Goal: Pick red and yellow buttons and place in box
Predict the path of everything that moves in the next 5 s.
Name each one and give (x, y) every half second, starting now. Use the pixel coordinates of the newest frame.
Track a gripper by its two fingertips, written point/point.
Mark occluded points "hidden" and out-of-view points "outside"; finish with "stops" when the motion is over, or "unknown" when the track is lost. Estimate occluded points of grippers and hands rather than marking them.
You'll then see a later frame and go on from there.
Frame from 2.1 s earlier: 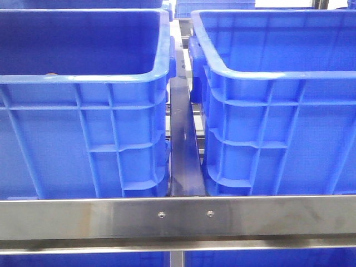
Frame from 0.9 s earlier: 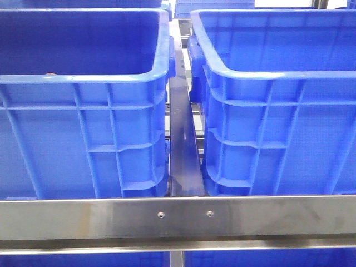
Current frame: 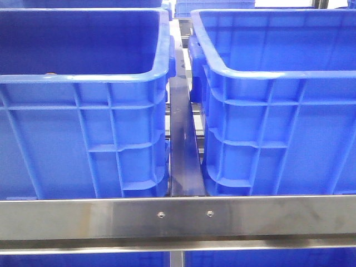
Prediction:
red mushroom push button: hidden hidden hidden hidden hidden (74, 22) (119, 23) (154, 22) (158, 21) stops
left gripper: outside outside outside (4, 94)/(11, 93) (24, 72)/(34, 68) (43, 49)/(58, 43) (95, 42)/(111, 35) (129, 43)/(147, 34) (132, 42)/(150, 32) stops

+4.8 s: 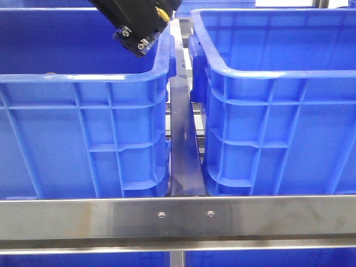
red mushroom push button: (158, 21) (158, 21) (158, 21) (178, 20) (229, 17) (279, 14) (304, 27) (289, 63) (285, 75) (285, 79) (285, 79)
left gripper: (132, 42)/(150, 32) (132, 42)/(150, 32) (132, 43)/(150, 33) (130, 41)/(150, 33) (126, 36)/(150, 31) (122, 32)/(149, 30) (119, 29)/(149, 29) stops
right gripper: outside (204, 10)/(207, 0) (183, 13)/(186, 1) (188, 14)/(193, 2) (234, 9)/(243, 2) (279, 5)/(293, 1) (298, 17)/(315, 16) (277, 53)/(296, 55) (270, 64)/(296, 65) (270, 51)/(301, 52) (297, 16)/(312, 20)

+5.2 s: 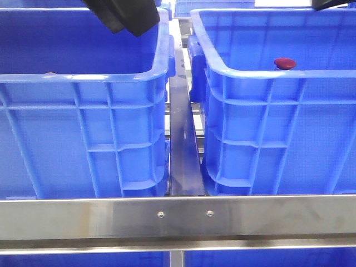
yellow mushroom push button: (44, 87) (44, 87) (44, 87) (44, 87) (44, 87) (44, 87) hidden (58, 34) (77, 1) hidden (171, 0)
left gripper: (116, 31)/(144, 32) (116, 31)/(145, 32) (70, 41)/(112, 42) (25, 51)/(79, 51) (13, 81)/(67, 81) (12, 102)/(65, 101) (28, 102)/(47, 102) (45, 42)/(63, 45) (65, 2)/(81, 4) outside outside

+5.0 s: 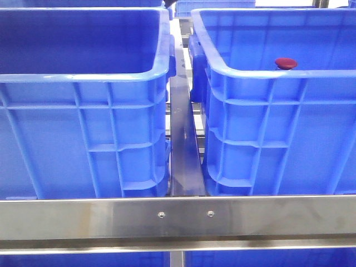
yellow mushroom push button: (171, 0) (173, 0) (219, 5) (275, 11) (331, 18) (332, 36) (322, 52) hidden hidden (331, 81) (331, 81)
right gripper: outside (195, 0)/(198, 0) (233, 1)/(240, 1) (281, 2)/(291, 3) (329, 3)/(343, 4) (323, 25)/(342, 26) (309, 52)/(331, 52) (312, 72)/(338, 75) (310, 67)/(345, 68) (317, 40)/(350, 38) outside

